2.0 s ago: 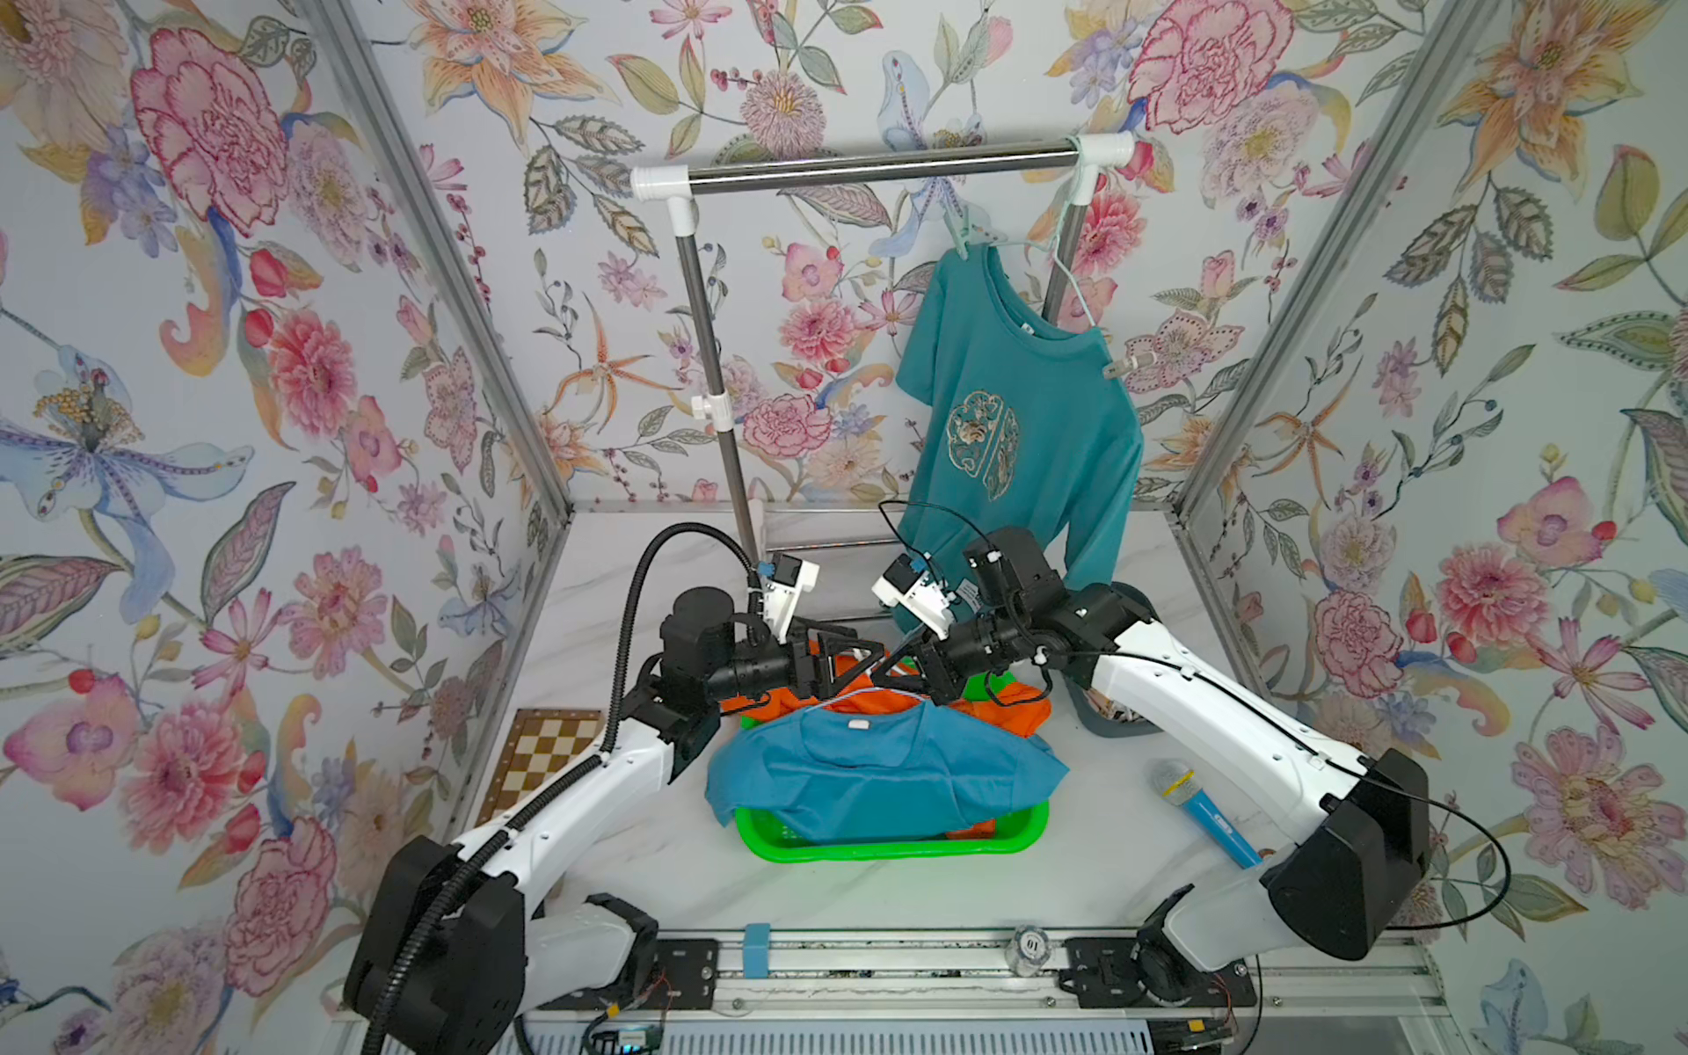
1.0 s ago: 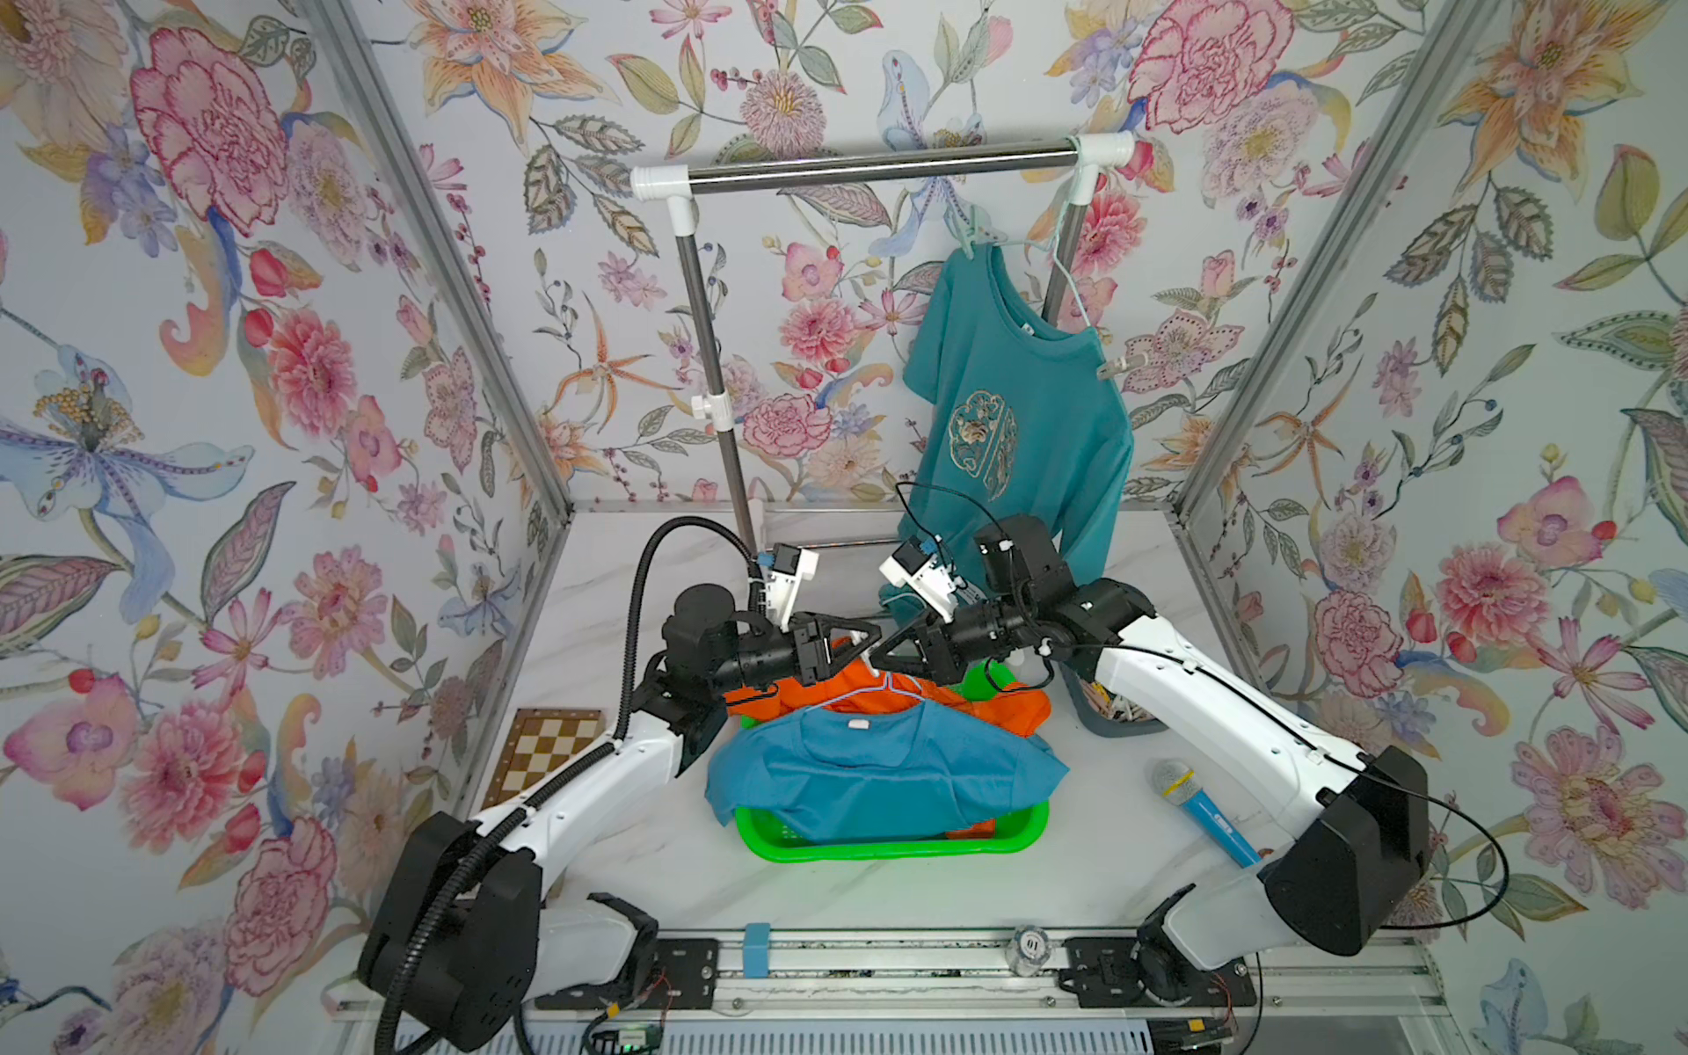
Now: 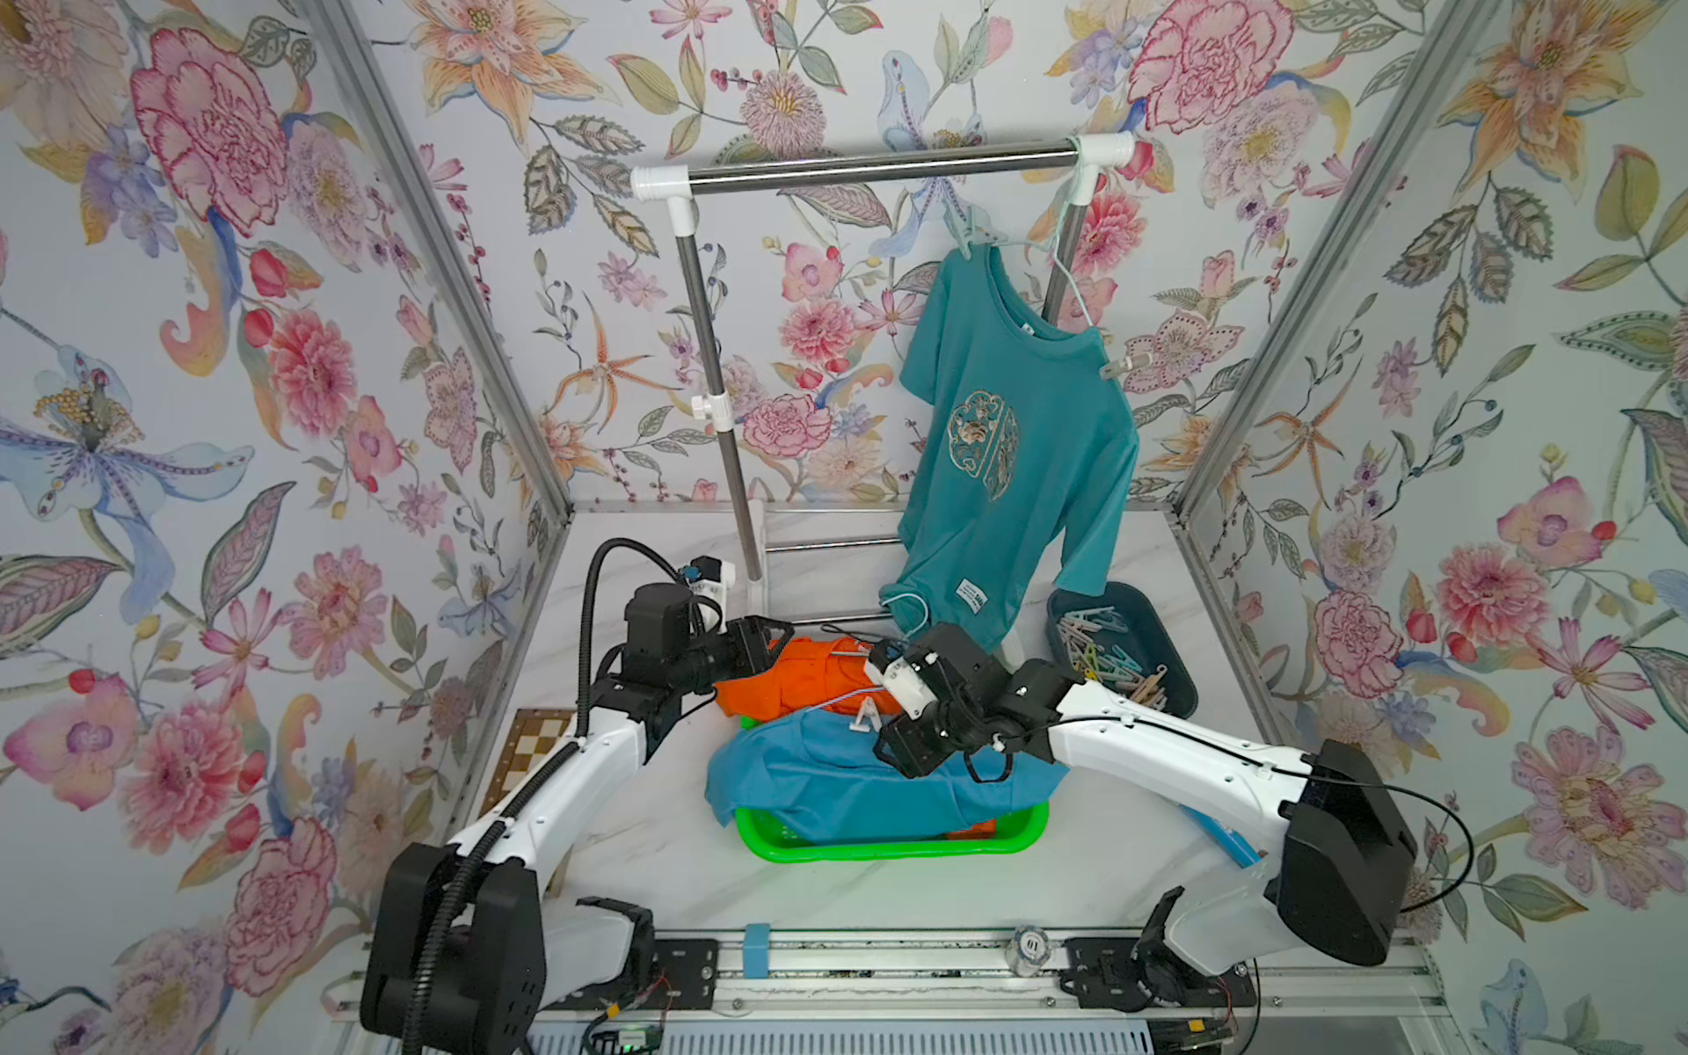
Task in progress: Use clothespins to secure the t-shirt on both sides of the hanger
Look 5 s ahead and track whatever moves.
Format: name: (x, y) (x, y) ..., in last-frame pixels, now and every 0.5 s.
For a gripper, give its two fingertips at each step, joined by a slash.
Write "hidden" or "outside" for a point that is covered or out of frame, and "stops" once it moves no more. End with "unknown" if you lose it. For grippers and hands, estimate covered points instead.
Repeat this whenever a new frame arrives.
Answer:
white clothespin: (868, 715) (869, 710) (870, 706) (879, 735) (894, 786) (894, 752) (902, 736) (899, 741) (898, 739) (893, 729) hidden
robot's left gripper: (771, 634)/(793, 629) (763, 645)/(791, 639) (767, 650)/(797, 644) (803, 665)/(842, 677) (799, 684)/(839, 695) (809, 692)/(849, 703) (810, 691)/(850, 701) (826, 691)/(869, 707) (849, 697)/(883, 715) stops
robot's right gripper: (878, 751)/(905, 731) (877, 732)/(892, 725) (885, 706)/(886, 705) (901, 723)/(901, 723) (898, 784)/(898, 784) (899, 750)/(899, 750) (906, 735)/(906, 735) (905, 693)/(921, 684) (925, 753)/(933, 751) (891, 742)/(919, 738) (876, 712)/(906, 708)

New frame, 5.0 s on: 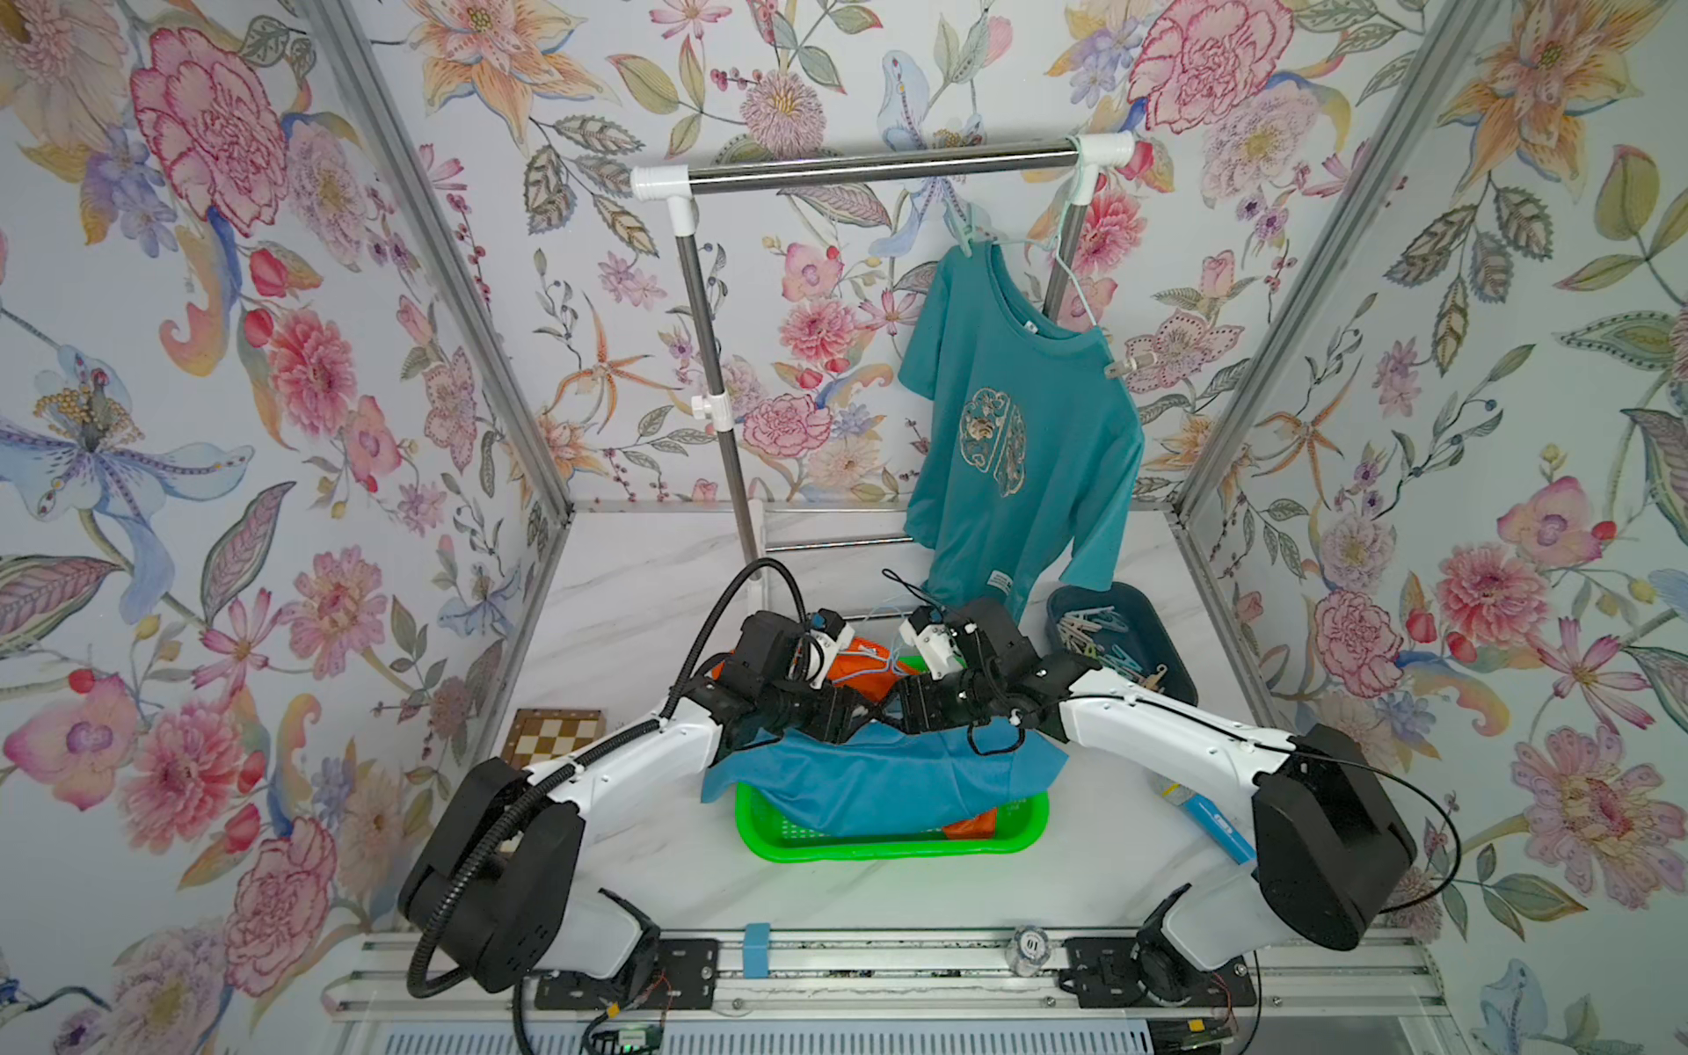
white clothespin: hidden (894, 704) (868, 715) hidden hidden hidden (883, 675) (861, 670) (867, 656) (875, 640) (873, 638)
robot's left gripper: (843, 701)/(876, 714) (862, 711)/(883, 720) (831, 690)/(854, 699) (820, 693)/(846, 703) (819, 697)/(846, 708) (820, 696)/(848, 708) (821, 677)/(870, 694) (857, 670)/(889, 690) (870, 664)/(881, 674) (871, 661)/(875, 666) (872, 659)/(874, 662)
robot's right gripper: (876, 712)/(906, 708) (902, 711)/(933, 725) (864, 700)/(897, 725) (877, 688)/(901, 705) (886, 685)/(895, 692) (891, 682)/(892, 683) (891, 660)/(892, 660) (863, 663)/(864, 664) (868, 644)/(868, 644) stops

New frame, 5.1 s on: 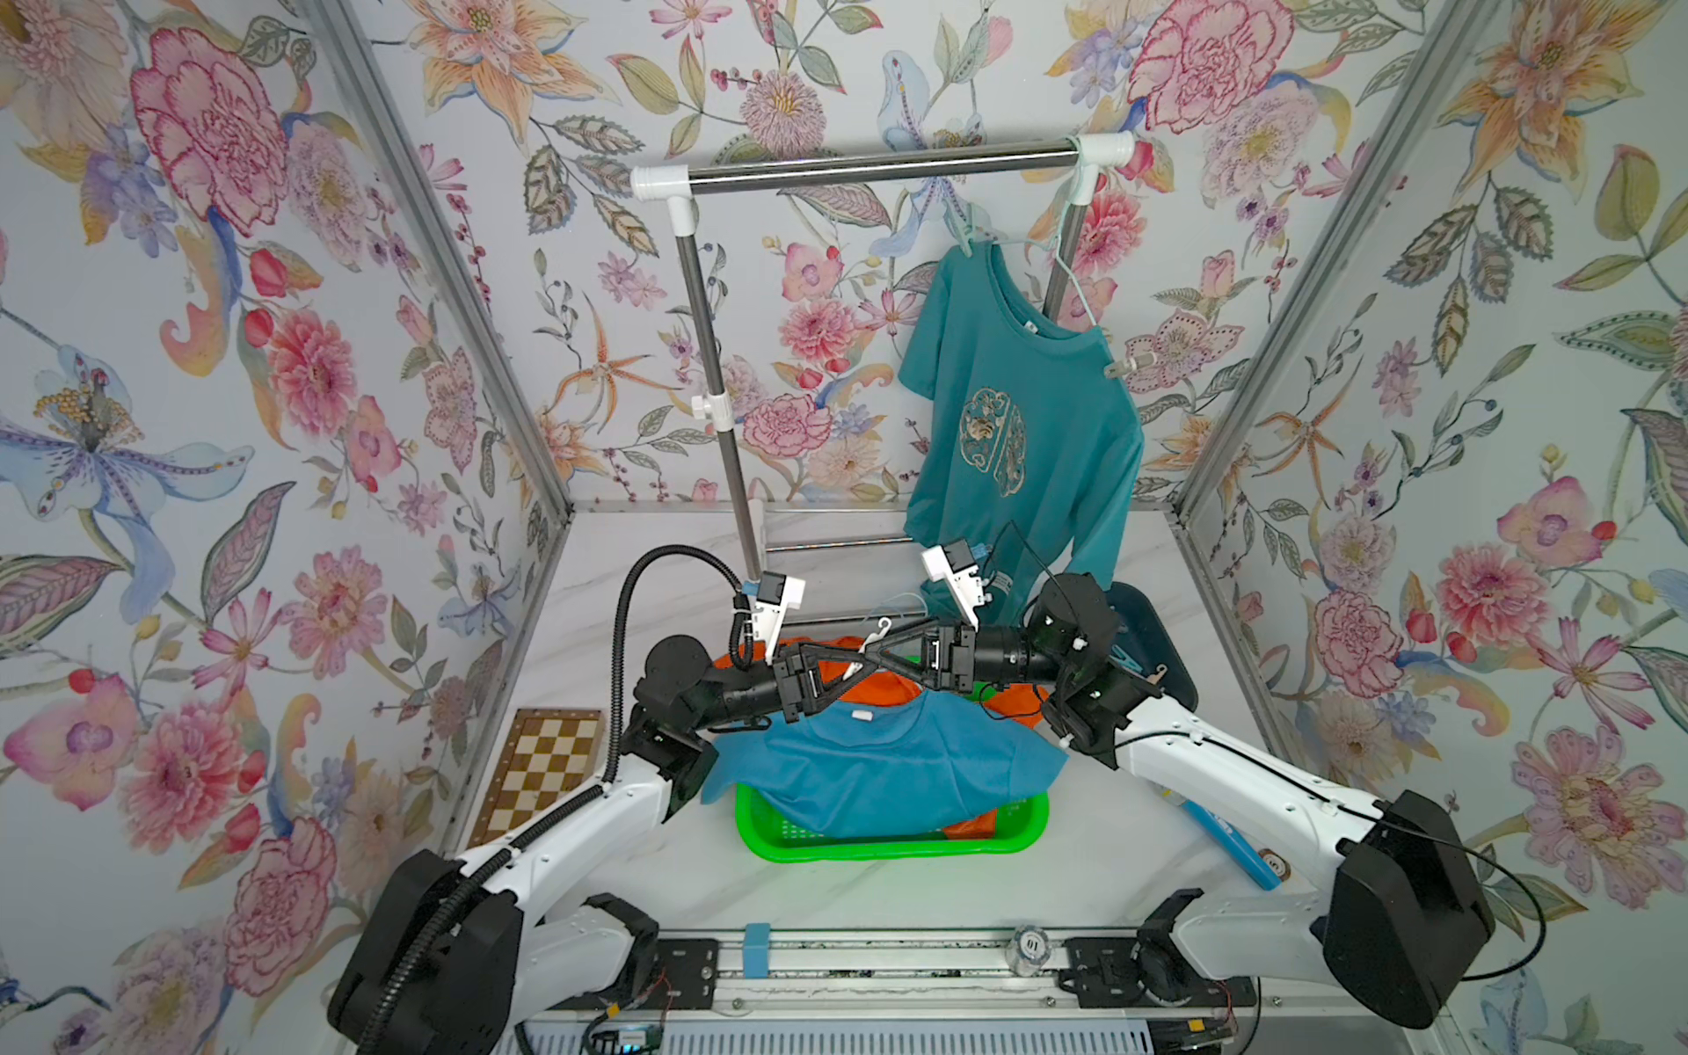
white clothespin: (873, 638) (873, 633) (872, 633) (870, 633) (870, 631) (874, 628) (942, 616) (984, 628) (992, 640) stops
robot's left gripper: (872, 659)/(874, 662) (870, 655)/(872, 658) (868, 652)/(871, 655) (866, 651)/(869, 654) (866, 651)/(868, 653) (861, 646)/(870, 654) (803, 613)/(842, 624) (819, 656)/(852, 672) (844, 664)/(866, 678) stops
robot's right gripper: (866, 651)/(866, 646) (901, 632)/(903, 626) (843, 653)/(855, 645) (851, 631)/(857, 626) (855, 630)/(858, 628) (860, 626)/(861, 625) (956, 578)/(957, 577) (1000, 605)/(1001, 604) stops

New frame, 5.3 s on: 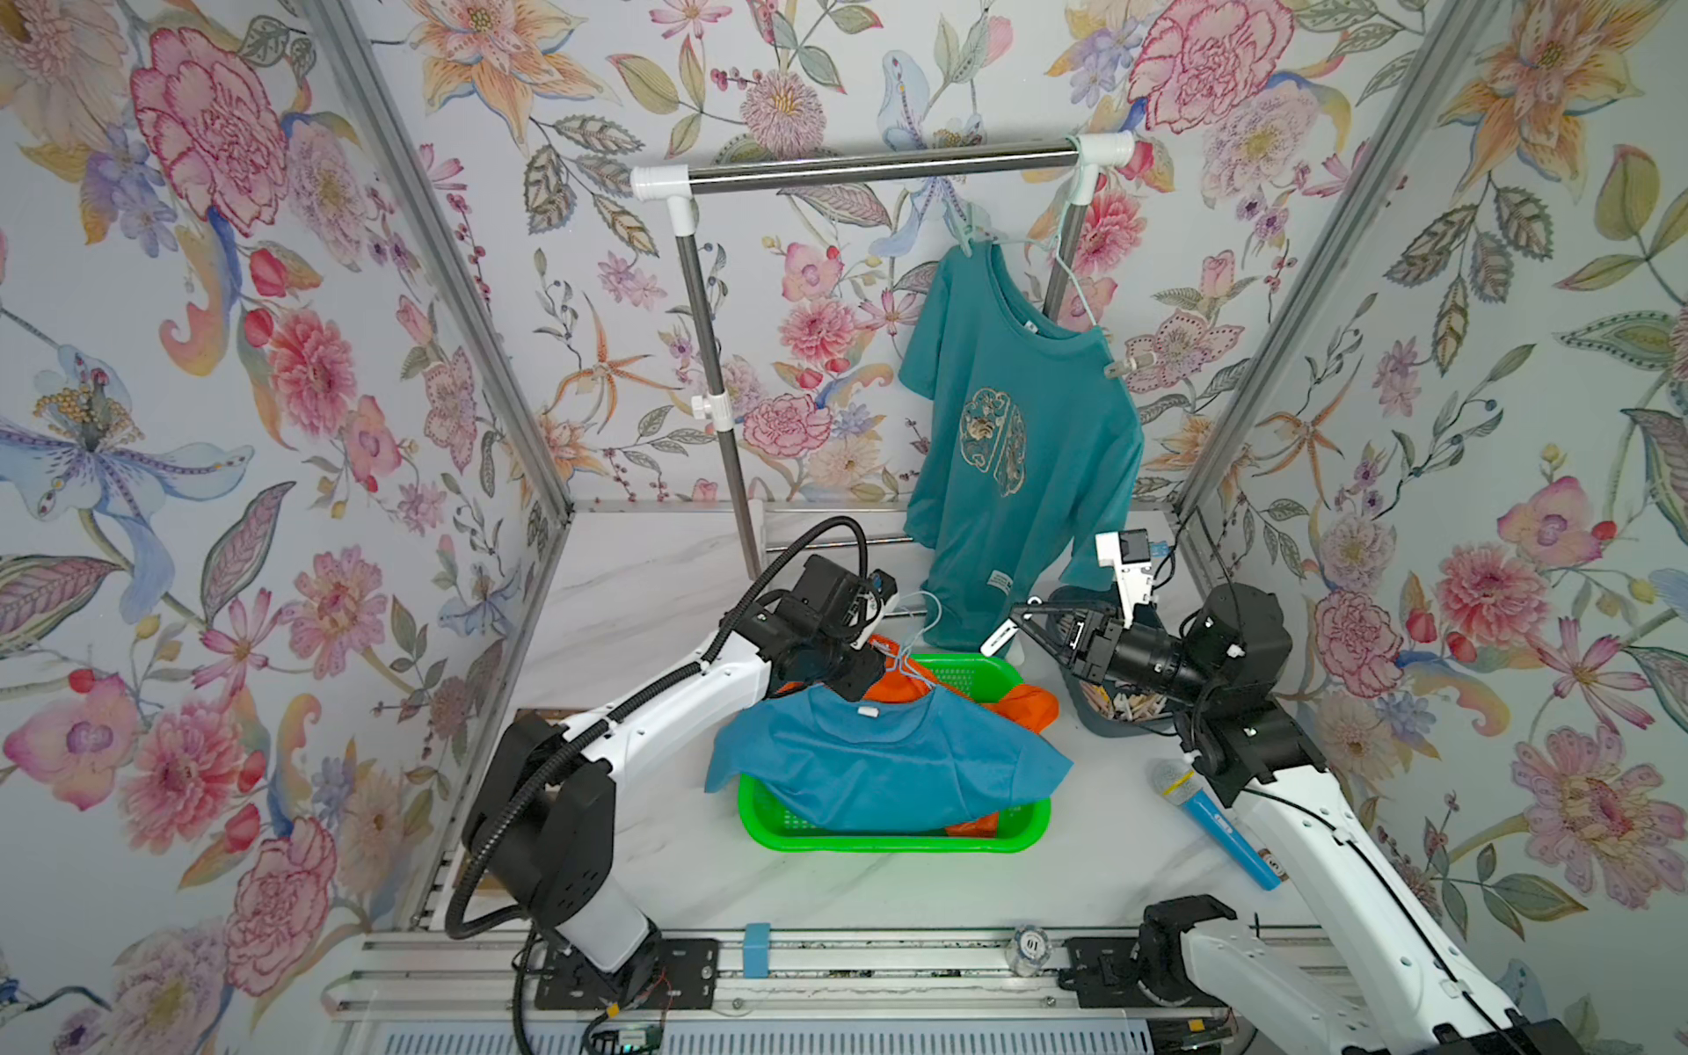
white clothespin: (1000, 636) (1005, 641) (1003, 630) (998, 571) (1003, 559) (1019, 566) (1031, 580) (1031, 609) (1042, 612) (1059, 597) (1036, 608)
blue t-shirt: (886, 760) (886, 760) (891, 731) (875, 704) (870, 690) (874, 691) (879, 695) (883, 700) (883, 699) (886, 695) (893, 709)
white wire hanger: (883, 688) (883, 686) (883, 657) (883, 613) (890, 585) (898, 584) (907, 589) (914, 593) (915, 587) (915, 577) (908, 596)
robot's left gripper: (858, 657)/(883, 675) (868, 675)/(876, 681) (865, 660)/(867, 661) (850, 601)/(853, 604) (858, 602)/(861, 607) (890, 604)/(891, 606) (891, 600)/(891, 602) (895, 602)/(895, 604) (883, 596)/(884, 598) (881, 587)/(882, 589) (884, 610)/(885, 612)
robot's right gripper: (1012, 611)/(1014, 610) (1018, 615)/(1019, 613) (1016, 611)/(1017, 610) (1005, 543)/(1005, 539) (1013, 527)/(1012, 523) (1026, 547)/(1024, 541) (1040, 556)/(1038, 550) (1039, 591)/(1037, 585) (1053, 588)/(1052, 582) (1054, 614)/(1045, 574) (1070, 561)/(1090, 520)

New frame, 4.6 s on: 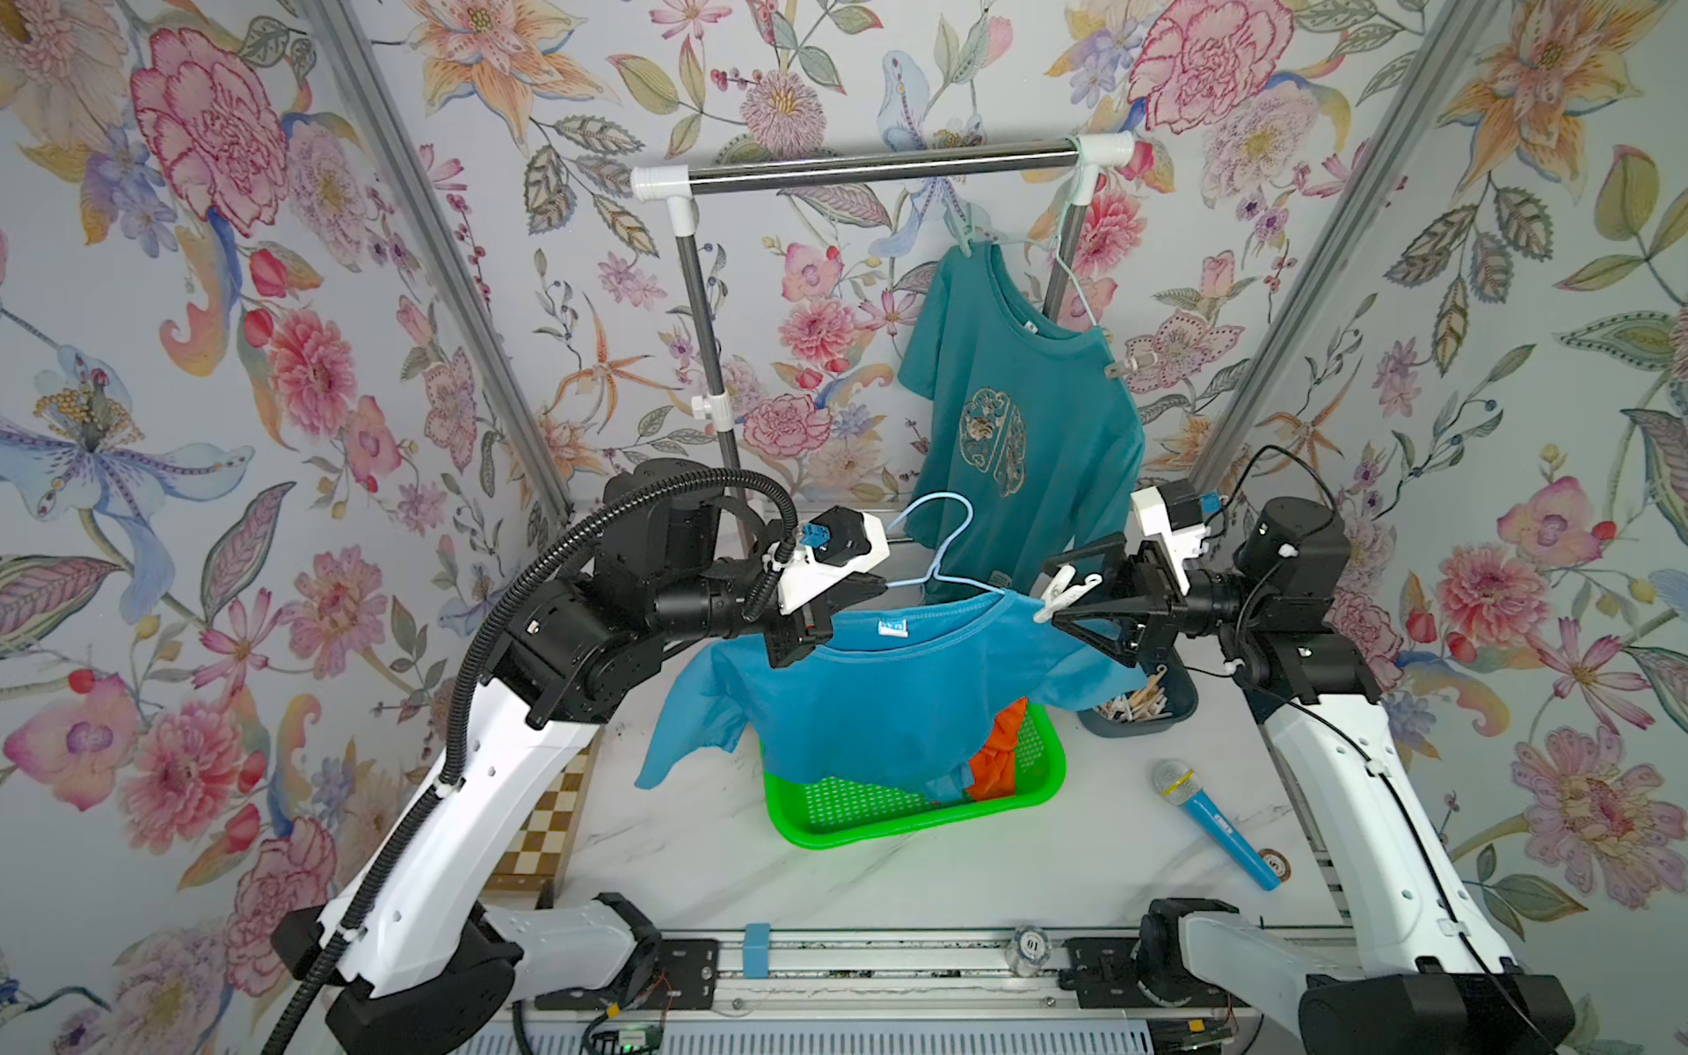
white clothespin: (1063, 593) (1030, 611) (1002, 585) (986, 580) (958, 607) (939, 628) stops
blue t-shirt: (886, 694) (895, 713) (888, 707) (886, 706) (891, 719) stops
white wire hanger: (915, 575) (906, 601) (892, 592) (885, 594) (883, 631) (883, 657) stops
robot's left gripper: (882, 586)/(883, 588) (880, 617)/(881, 619) (860, 598)/(862, 600) (856, 608)/(858, 611) (858, 612)/(861, 616) (855, 625)/(865, 633) (826, 588)/(876, 625) stops
robot's right gripper: (1054, 616)/(1043, 566) (1095, 550)/(1128, 514) (1184, 595)/(1238, 614) (1153, 677)/(1197, 704) (1109, 643)/(1147, 657) (1095, 645)/(1120, 654) (1078, 619)/(1101, 627) (1078, 618)/(1087, 621) (1090, 626)/(1090, 626) (1086, 643)/(1105, 650) (1084, 633)/(1088, 634)

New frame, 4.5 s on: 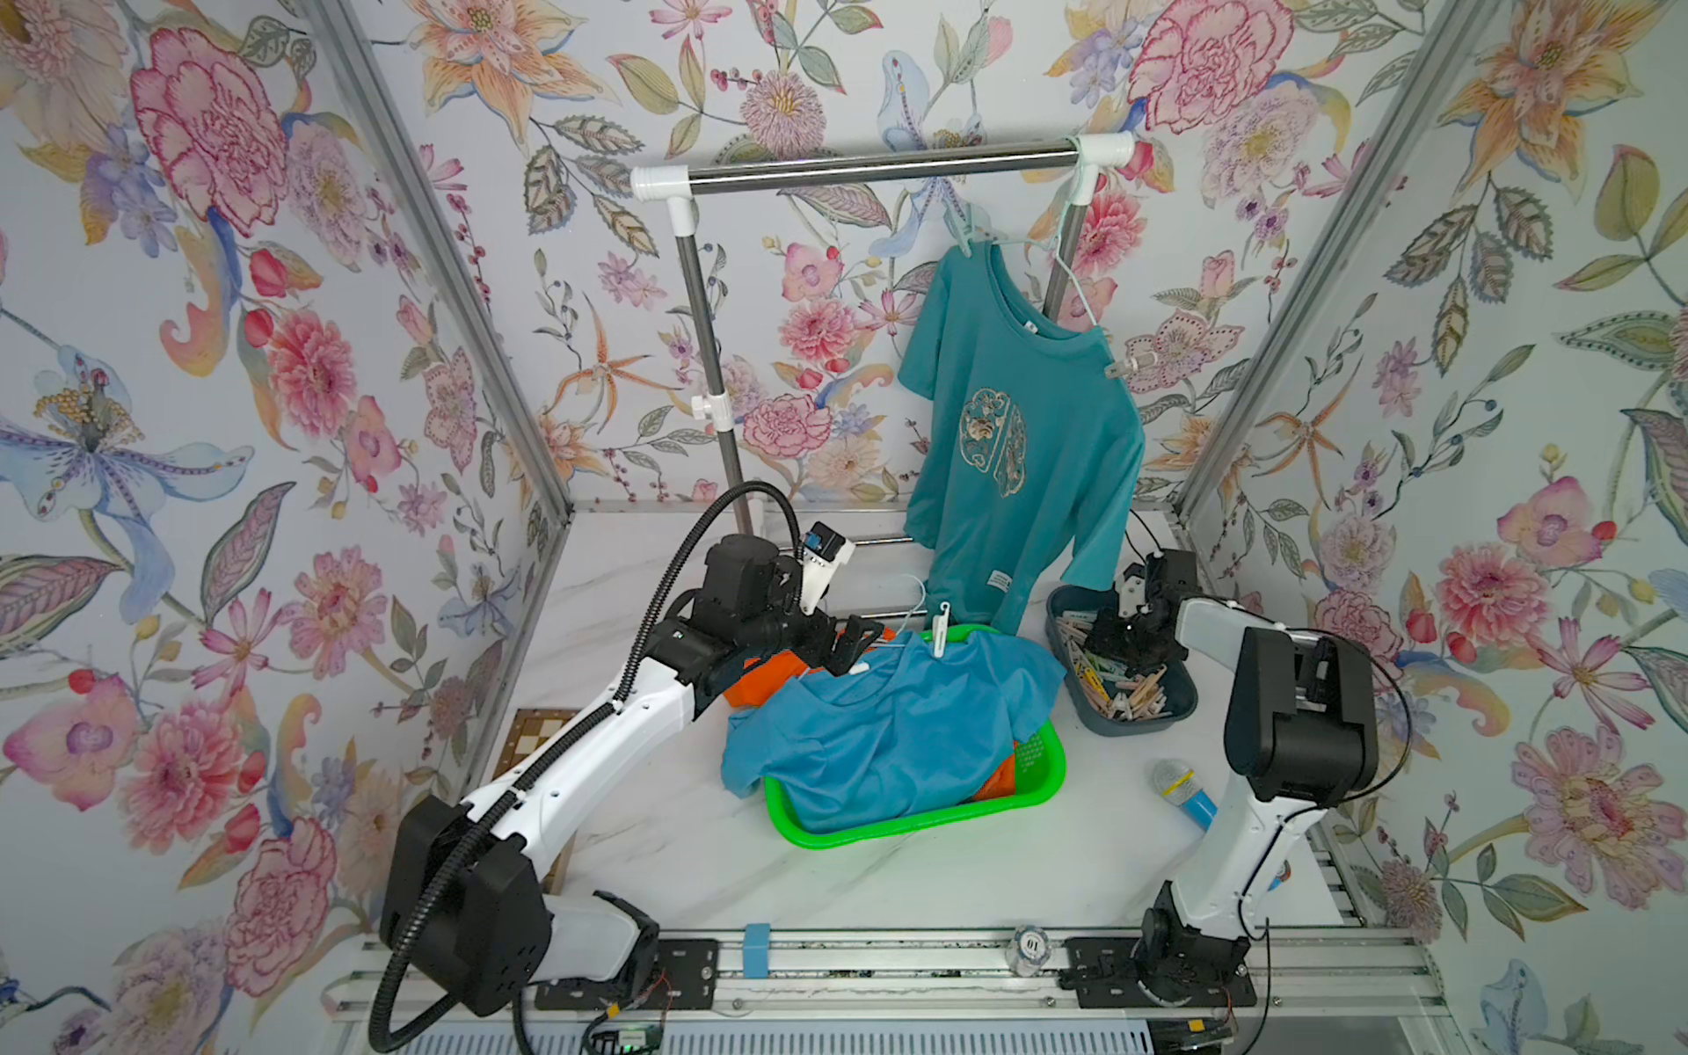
robot's right gripper: (1086, 643)/(1104, 649) (1084, 632)/(1088, 633) (1087, 632)/(1087, 632) (1101, 629)/(1137, 635) (1104, 630)/(1135, 632) (1098, 637)/(1126, 637) (1101, 635)/(1122, 634) (1098, 631)/(1109, 631) stops

